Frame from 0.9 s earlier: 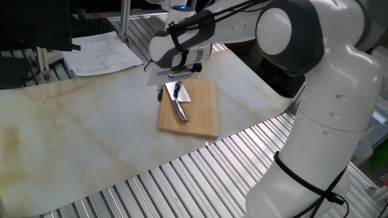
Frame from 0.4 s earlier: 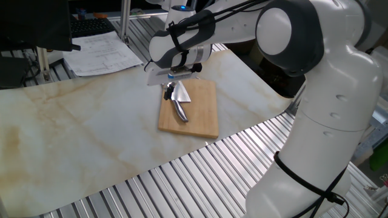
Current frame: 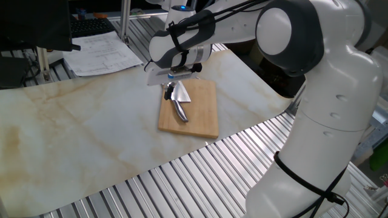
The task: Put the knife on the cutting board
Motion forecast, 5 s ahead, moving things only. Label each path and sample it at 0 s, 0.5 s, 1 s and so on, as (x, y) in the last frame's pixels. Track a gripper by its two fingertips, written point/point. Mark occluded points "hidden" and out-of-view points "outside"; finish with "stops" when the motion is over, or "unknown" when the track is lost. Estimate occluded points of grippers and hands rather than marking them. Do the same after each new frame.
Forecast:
gripper: (167, 99)/(167, 99) (163, 101)/(163, 101) (151, 106)/(151, 106) (152, 106)/(152, 106) (152, 106)/(152, 106) (156, 104)/(156, 104) (158, 101)/(158, 101) (157, 101)/(157, 101) (157, 102)/(157, 102) (158, 102)/(158, 102) (157, 98)/(157, 98)

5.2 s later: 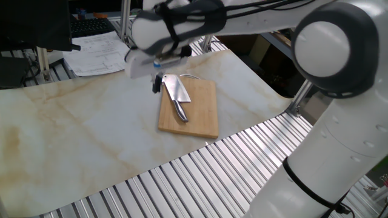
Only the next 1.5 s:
gripper: (157, 89)/(157, 89) (158, 81)/(158, 81) (160, 78)/(160, 78) (161, 78)/(161, 78)

